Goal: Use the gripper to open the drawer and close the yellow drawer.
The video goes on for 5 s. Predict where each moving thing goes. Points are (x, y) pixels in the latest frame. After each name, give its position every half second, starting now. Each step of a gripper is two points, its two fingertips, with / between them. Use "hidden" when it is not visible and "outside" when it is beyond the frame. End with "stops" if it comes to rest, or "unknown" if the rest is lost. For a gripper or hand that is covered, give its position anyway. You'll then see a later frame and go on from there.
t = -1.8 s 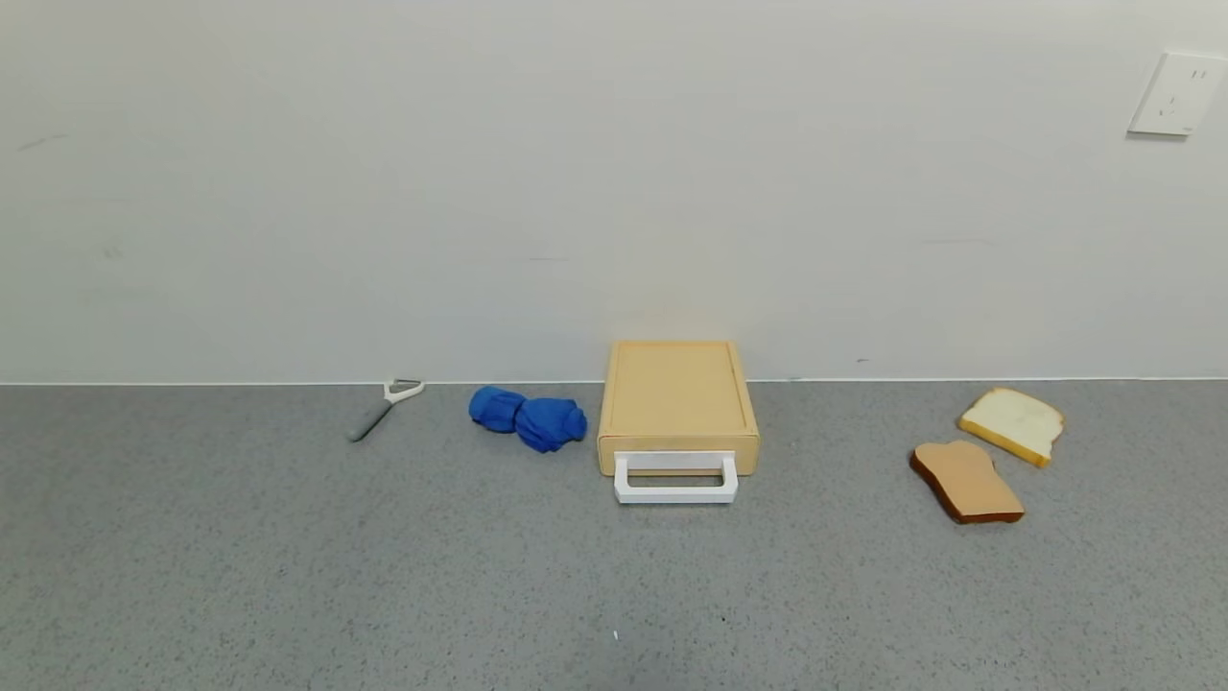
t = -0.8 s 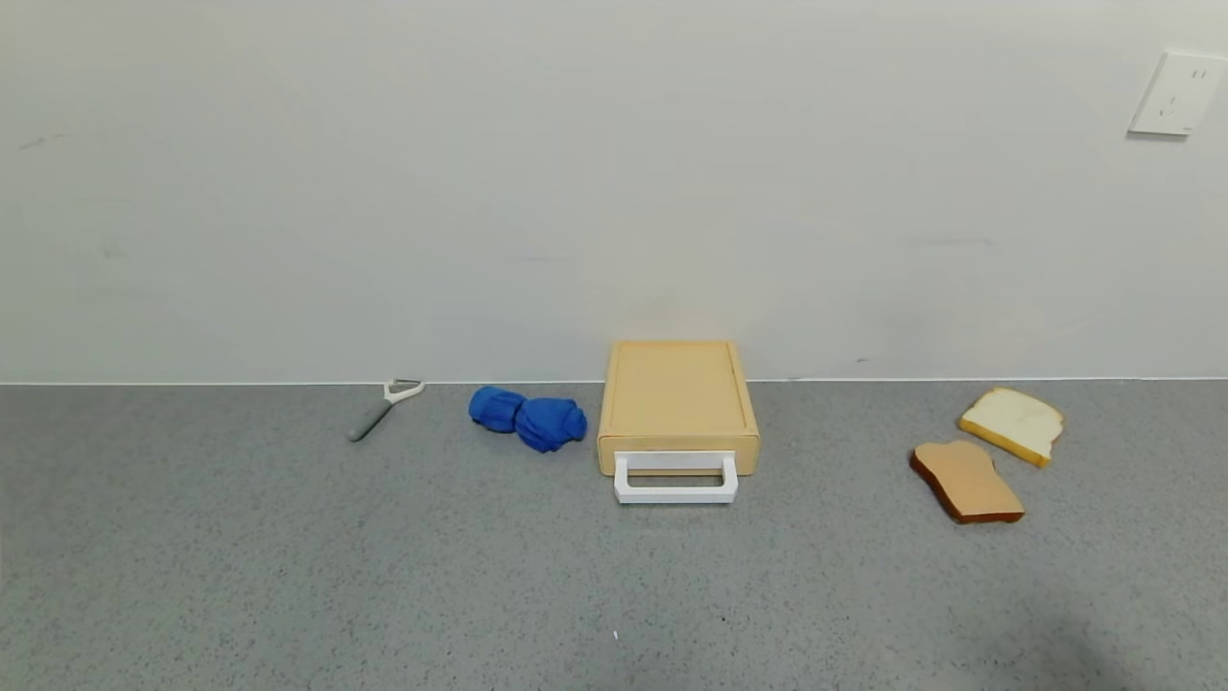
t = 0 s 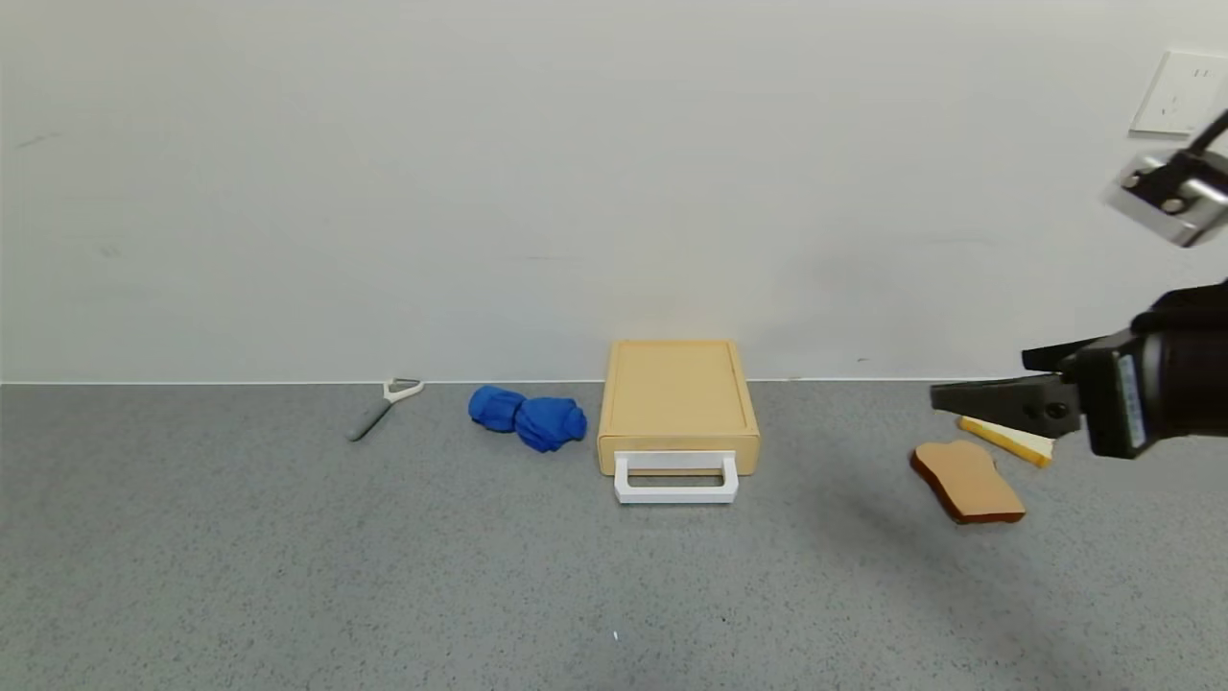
robot's right gripper: (940, 401)/(1029, 365) (797, 426)/(874, 388) (728, 456)/(798, 414) (726, 465)/(759, 441) (731, 453)/(734, 450) (683, 458)/(685, 455) (665, 467)/(668, 464) (654, 471)/(656, 468) (637, 469)/(640, 467) (636, 475)/(638, 472) (637, 481)/(640, 479)

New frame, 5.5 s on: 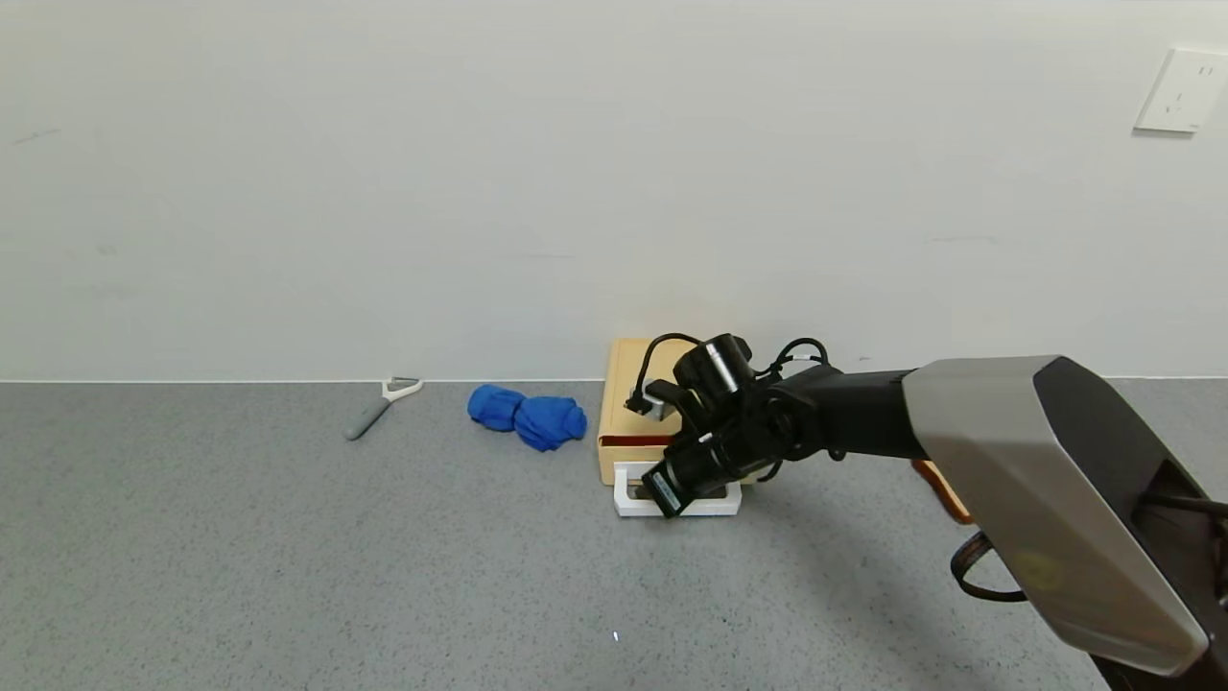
yellow drawer with white handle: (677, 430) (678, 440) (679, 451) (680, 462) (682, 478) (684, 501) (685, 513) (687, 527) stops
robot's right gripper: (641, 497)/(644, 494) (644, 514)/(647, 511) (653, 529)/(657, 527) (653, 547)/(657, 545) (665, 574)/(669, 571) (665, 595)/(670, 592) (666, 611)/(671, 609) (663, 626)/(668, 623) (659, 626)/(664, 623) (689, 586)/(695, 584) (802, 520)/(807, 517)

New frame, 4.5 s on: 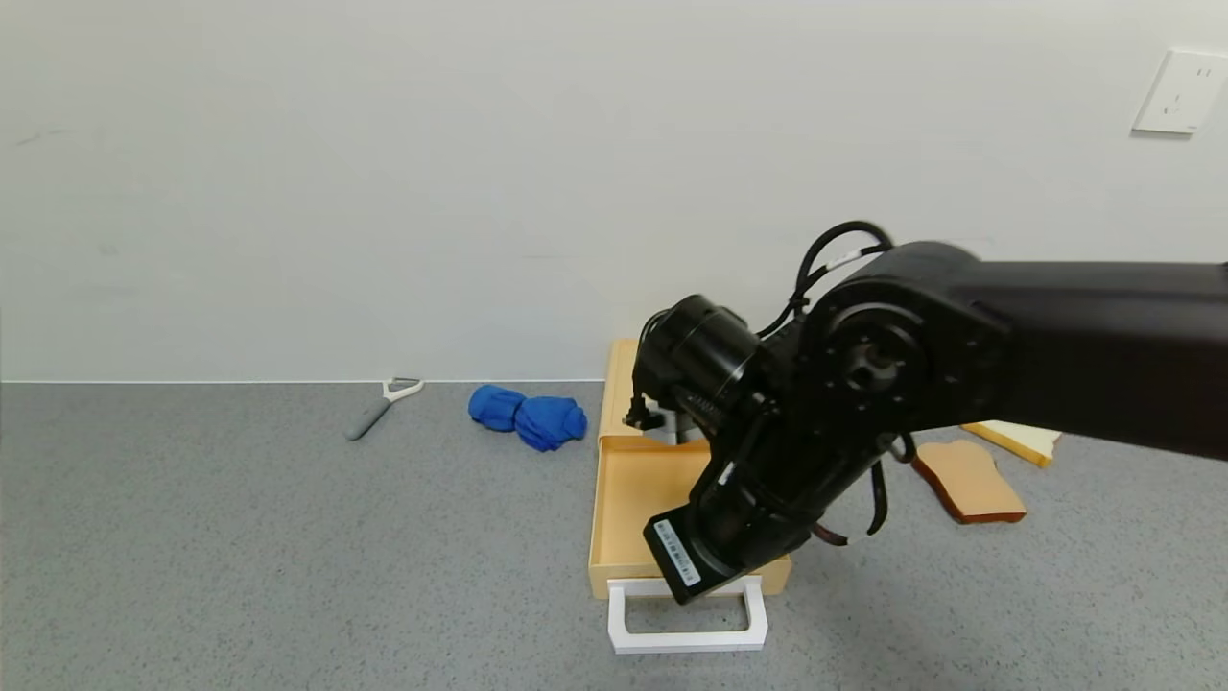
robot's right gripper: (685, 591)/(691, 588) (794, 522)/(800, 519) (892, 488)/(896, 486) (932, 493)/(936, 491) (932, 496)/(936, 493) (891, 525)/(896, 522) (775, 590)/(780, 587) (690, 613)/(696, 610) (667, 607)/(672, 604) (663, 598)/(668, 596) (659, 583)/(664, 581)

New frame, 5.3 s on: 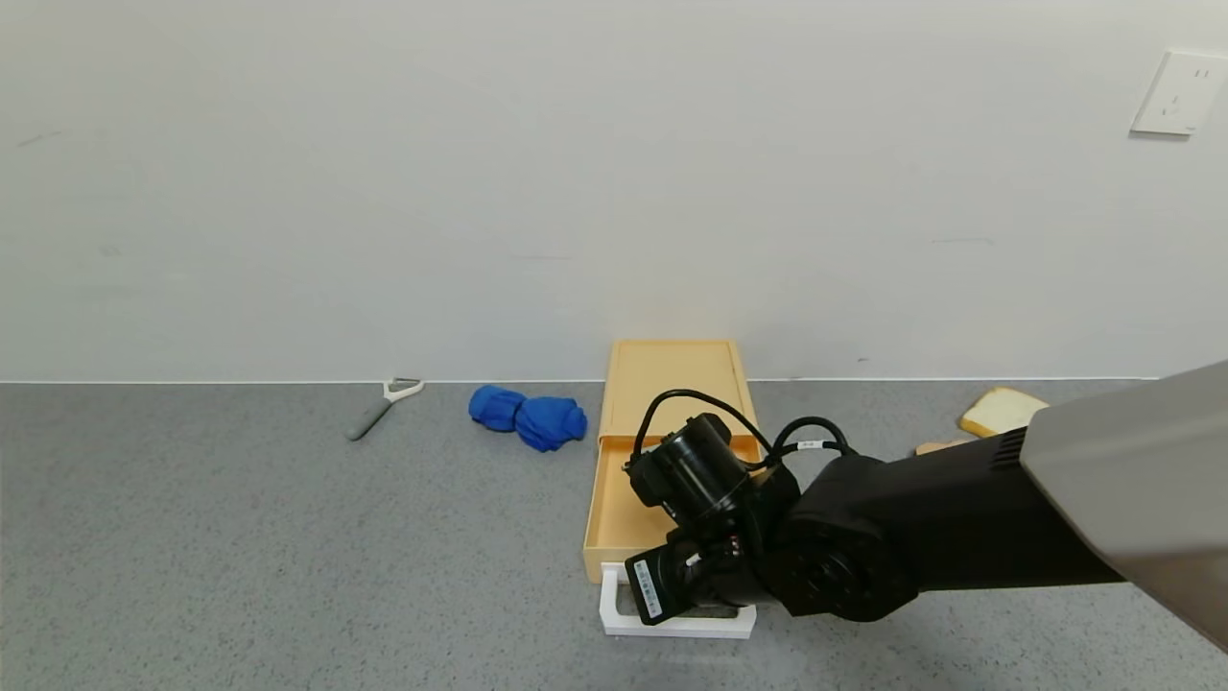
yellow drawer with white handle: (679, 514) (679, 506) (680, 493) (681, 479) (681, 461) (679, 441) (677, 428) stops
robot's right gripper: (661, 571)/(666, 569) (674, 557)/(679, 555) (683, 541)/(688, 539) (688, 519)/(692, 517) (686, 495)/(691, 494) (689, 472)/(694, 472) (690, 459)/(694, 458) (690, 447)/(695, 446) (691, 446)/(696, 445) (694, 468)/(699, 467) (722, 471)/(741, 462)

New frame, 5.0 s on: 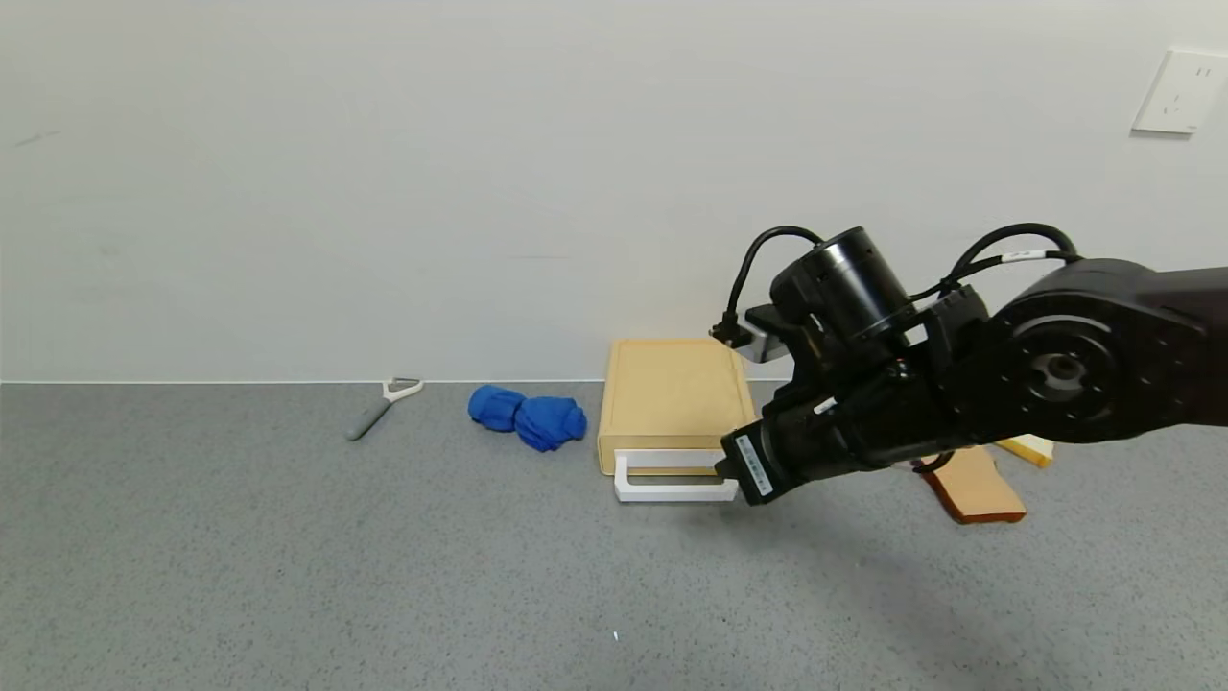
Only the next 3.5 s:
robot's right gripper: (722, 471)/(741, 462) (756, 478)/(813, 452) (842, 490)/(916, 458) (973, 535)/(1061, 495) (1194, 600)/outside outside outside outside

